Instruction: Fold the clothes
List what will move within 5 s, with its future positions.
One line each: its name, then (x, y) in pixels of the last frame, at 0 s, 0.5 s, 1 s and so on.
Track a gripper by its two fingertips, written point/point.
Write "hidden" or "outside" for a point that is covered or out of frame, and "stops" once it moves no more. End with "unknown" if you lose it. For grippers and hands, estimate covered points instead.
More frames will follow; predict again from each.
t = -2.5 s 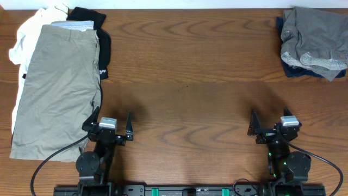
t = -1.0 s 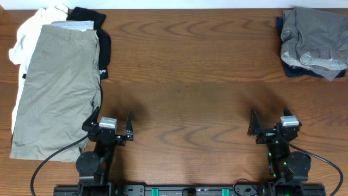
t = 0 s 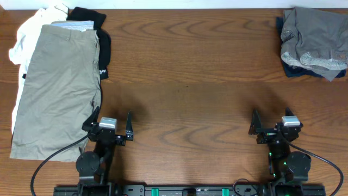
khaki shorts: (58, 95) (58, 95) (58, 95) (58, 95) (58, 95) (58, 95) (58, 95) (58, 95) (91, 96) (134, 95) (179, 89)
robot's left gripper: (101, 107)/(130, 113) (103, 109)/(130, 113) (99, 91)/(127, 90) (98, 71)/(125, 72) (80, 84)/(105, 82) (83, 90)/(97, 89) (87, 91)/(101, 89) (96, 95)/(97, 95) (114, 78)/(115, 78) (164, 72)/(165, 72) (193, 54)/(211, 57)
robot's right gripper: (254, 109)/(284, 108) (253, 109)/(282, 107) (245, 92)/(273, 85) (230, 68)/(251, 64) (225, 74)/(244, 72) (226, 74)/(245, 72) (227, 74)/(247, 72) (227, 73)/(247, 71) (229, 71)/(246, 69) (253, 61)/(272, 60) (258, 63)/(277, 65)

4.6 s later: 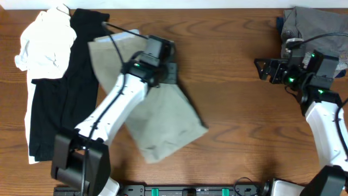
khaki shorts: (146, 94) (179, 88) (182, 88) (181, 87) (181, 87) (180, 87) (168, 83) (168, 84) (167, 84) (167, 81) (170, 74)
robot's left gripper: (175, 70)/(175, 70) (187, 51)/(211, 54) (116, 53)/(140, 48) (105, 60)/(127, 55) (113, 58)/(120, 56) (114, 52)/(114, 52) (114, 39)/(114, 39) (116, 40)/(116, 40) (116, 43)/(116, 43) (110, 33)/(111, 33) (90, 19)/(91, 19)
robot's right gripper: (256, 60)/(275, 60) (258, 64)/(277, 66) (230, 81)/(248, 79) (213, 90)/(231, 85) (214, 89)/(231, 85) (212, 100)/(230, 95) (192, 125)/(209, 114) (183, 143)/(194, 130) (189, 142)/(189, 142) (209, 93)/(209, 93) (260, 41)/(260, 41)

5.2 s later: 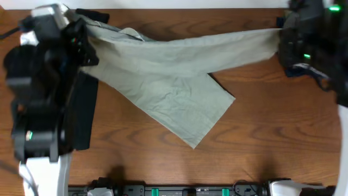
khaki shorts: (172, 71) (175, 89) (178, 97) (178, 66) (177, 72) (177, 71) (177, 70) (177, 68) (177, 66) (183, 67) (189, 68)
robot's left gripper: (80, 21)/(81, 21) (49, 62)/(50, 62) (72, 35)/(73, 34) (100, 10)/(101, 10) (130, 9)/(131, 9) (122, 10)/(144, 8) (101, 39)/(128, 35) (97, 76)/(125, 71) (84, 79)/(112, 72) (81, 79)/(109, 72) (85, 85)/(112, 77)
robot's right gripper: (284, 34)/(284, 34) (342, 68)/(342, 68) (326, 50)/(326, 50) (273, 9)/(273, 9) (249, 7)/(249, 7) (234, 8)/(258, 7) (246, 37)/(274, 39) (213, 71)/(238, 69) (189, 111)/(211, 107) (195, 120)/(219, 118) (218, 111)/(242, 115)

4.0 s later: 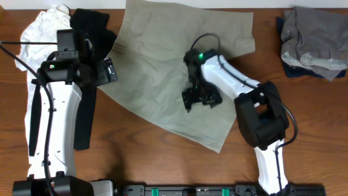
khaki shorts: (177, 66) (183, 67) (189, 68) (196, 68) stops
robot's left gripper: (84, 79)/(112, 72) (81, 79)/(109, 72) (85, 85)/(112, 77) (86, 87)/(113, 82) (91, 99)/(118, 93) (109, 101)/(127, 88) (125, 107)/(137, 89) (132, 99)/(132, 98) stops
robot's right gripper: (189, 111)/(211, 107) (195, 120)/(219, 118) (218, 111)/(242, 115) (232, 95)/(256, 99) (240, 98)/(267, 103) (249, 107)/(266, 118) (250, 117)/(262, 132) (248, 122)/(260, 136) (247, 133)/(254, 145) (245, 125)/(250, 139) (246, 118)/(249, 129)

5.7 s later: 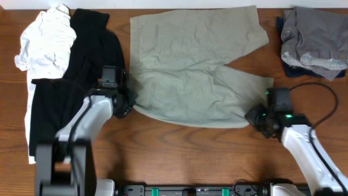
khaki shorts: (197, 69) (192, 74) (191, 81) (196, 78) (196, 73) (194, 70) (191, 68) stops
robot's left gripper: (131, 102)/(132, 101) (123, 102)/(123, 101) (118, 111)/(119, 110) (124, 81)/(125, 80) (125, 60)/(125, 60) (114, 59)/(129, 44) (122, 75)/(142, 66) (111, 92)/(131, 83) (104, 89)/(123, 78) (105, 86)/(124, 76) (113, 85)/(126, 79)
robot's right gripper: (251, 118)/(251, 118) (273, 109)/(273, 109) (278, 98)/(278, 98) (263, 62)/(263, 62) (246, 47)/(246, 47) (234, 38)/(254, 45) (236, 53)/(258, 58) (247, 65)/(265, 66) (242, 67)/(248, 67) (239, 65)/(244, 65) (239, 65)/(244, 65)

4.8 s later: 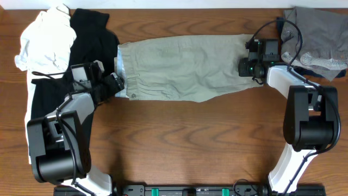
khaki shorts: (191, 68) (191, 68) (185, 72) (181, 77) (194, 75) (202, 74) (207, 73) (213, 74) (214, 77) stops
robot's left gripper: (109, 86)/(123, 79) (128, 82)/(132, 80) (123, 83)/(124, 83) (127, 76)/(127, 76) (173, 64)/(173, 64) (211, 61)/(211, 61) (215, 60)/(216, 60) (219, 59)/(224, 61) (205, 50)/(228, 54) (161, 71)/(183, 68) (146, 71)/(168, 67)
robot's right gripper: (239, 65)/(244, 65) (240, 65)/(244, 65) (238, 69)/(241, 69) (227, 75)/(228, 75) (226, 76)/(227, 76) (226, 76)/(226, 76) (230, 70)/(231, 70) (249, 59)/(250, 60) (250, 60)/(252, 60) (240, 73)/(258, 73) (236, 78)/(254, 79)

